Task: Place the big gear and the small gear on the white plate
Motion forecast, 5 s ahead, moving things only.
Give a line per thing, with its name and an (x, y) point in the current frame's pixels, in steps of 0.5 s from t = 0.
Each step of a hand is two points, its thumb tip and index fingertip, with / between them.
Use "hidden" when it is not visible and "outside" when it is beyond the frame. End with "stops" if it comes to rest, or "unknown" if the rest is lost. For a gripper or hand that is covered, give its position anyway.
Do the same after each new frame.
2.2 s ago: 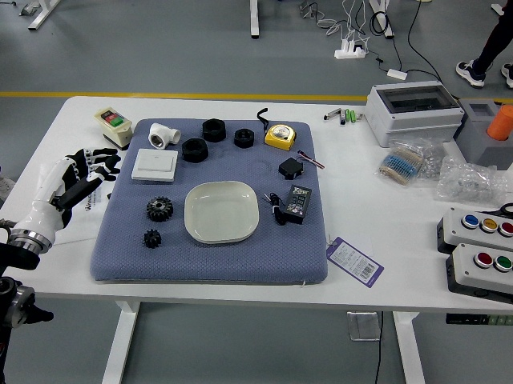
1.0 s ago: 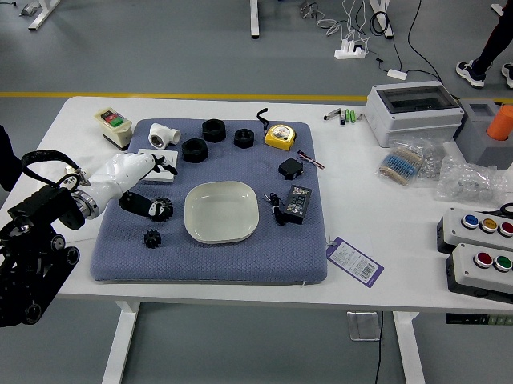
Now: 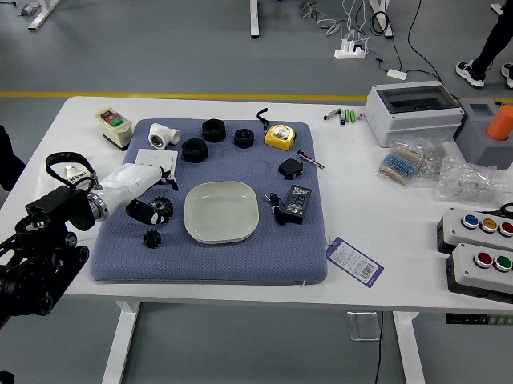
big black gear: (159, 209) (159, 209) (159, 209) (159, 208) (161, 200) (186, 192) (225, 199) (227, 204) (228, 206) (232, 208) (232, 208)
white and black robot hand: (168, 221)/(177, 190) (163, 224)/(170, 195) (162, 225)/(168, 197) (161, 224)/(167, 197) (164, 216)/(168, 189) (189, 209)/(194, 181) (225, 216)/(234, 187) (227, 221)/(237, 193) (217, 211)/(226, 176) (207, 198)/(213, 154) (172, 223)/(183, 183)

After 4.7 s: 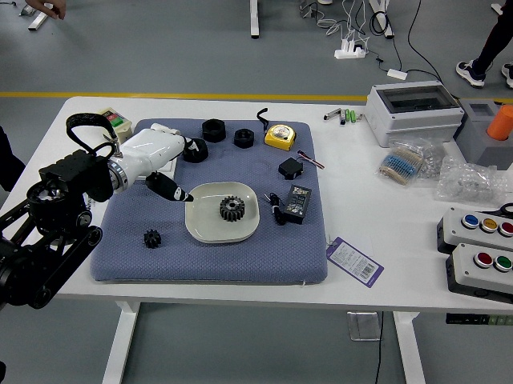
white and black robot hand: (193, 199)/(198, 150) (158, 239)/(173, 204) (155, 246)/(167, 220) (155, 254)/(168, 232) (155, 250)/(164, 234) (158, 246)/(164, 232) (162, 237)/(167, 227) (164, 233)/(172, 219) (158, 244)/(174, 218) (153, 253)/(172, 224) (160, 248)/(173, 227)

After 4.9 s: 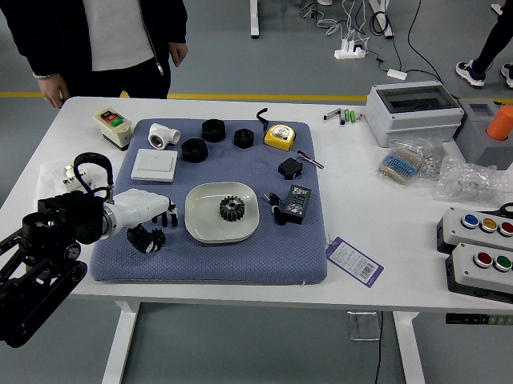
small black gear: (157, 238) (158, 235) (151, 240) (158, 222) (187, 199) (210, 210) (212, 219) (209, 223) stops
white and black robot hand: (160, 249)/(174, 226) (159, 243)/(171, 230) (155, 248)/(163, 238) (161, 231)/(170, 220) (188, 208)/(199, 196) (212, 213)/(222, 196) (222, 203)/(228, 166) (224, 180)/(213, 126) (184, 194)/(178, 174) (128, 183)/(143, 161) (109, 147)/(129, 138)

